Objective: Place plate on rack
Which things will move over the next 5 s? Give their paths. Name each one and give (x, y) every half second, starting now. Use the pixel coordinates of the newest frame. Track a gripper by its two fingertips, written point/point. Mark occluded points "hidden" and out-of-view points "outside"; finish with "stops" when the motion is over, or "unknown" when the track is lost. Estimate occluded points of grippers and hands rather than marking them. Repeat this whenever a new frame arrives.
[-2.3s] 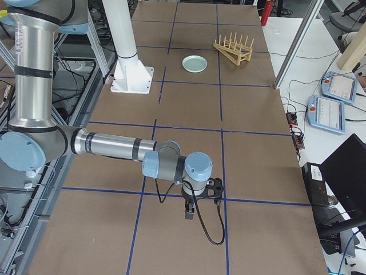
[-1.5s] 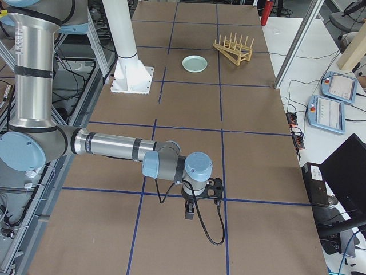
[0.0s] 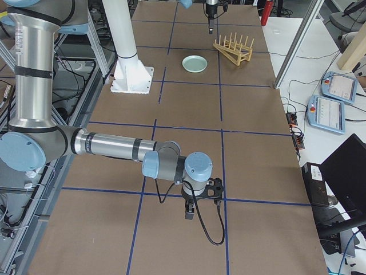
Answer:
pale green plate: (194, 64) (194, 64) (194, 64) (194, 64) (194, 64) (194, 64) (194, 63) (194, 62) (200, 51) (214, 26) (223, 13)
robot's left gripper: (210, 31)/(210, 37) (198, 50)/(199, 57) (199, 64)/(200, 72) (199, 67)/(200, 75) (196, 69)/(196, 77) (194, 71)/(194, 77) (194, 73)/(194, 76) (194, 73)/(194, 73) (199, 54)/(199, 55) (216, 25)/(216, 25) (226, 8)/(226, 8)

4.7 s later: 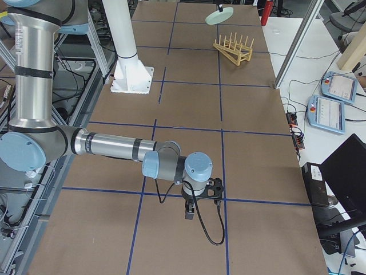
pale green plate: (220, 15) (225, 11) (229, 13) (232, 16) (236, 19) (241, 23) (243, 25) (246, 26) (246, 29) (245, 33) (244, 36)
robot's left gripper: (221, 15)/(221, 15) (228, 7)/(228, 6) (230, 6)/(230, 6) (235, 3)/(235, 3) (236, 10)/(236, 10) (242, 13)/(242, 13) (246, 15)/(246, 15) (247, 17)/(248, 17) (248, 19)/(248, 19) (248, 25)/(248, 24) (246, 29)/(246, 29)

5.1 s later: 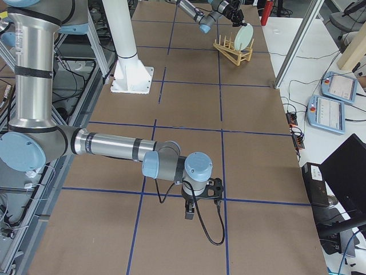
robot's left gripper: (246, 29)/(246, 29) (244, 32)/(247, 24) (243, 33)/(247, 23) (241, 27)/(242, 21) (235, 15)/(234, 13) (230, 6)/(227, 11) (224, 5)/(220, 12) (218, 2)/(215, 8) (210, 1)/(209, 6) (206, 2)/(206, 6) outside/(205, 3)

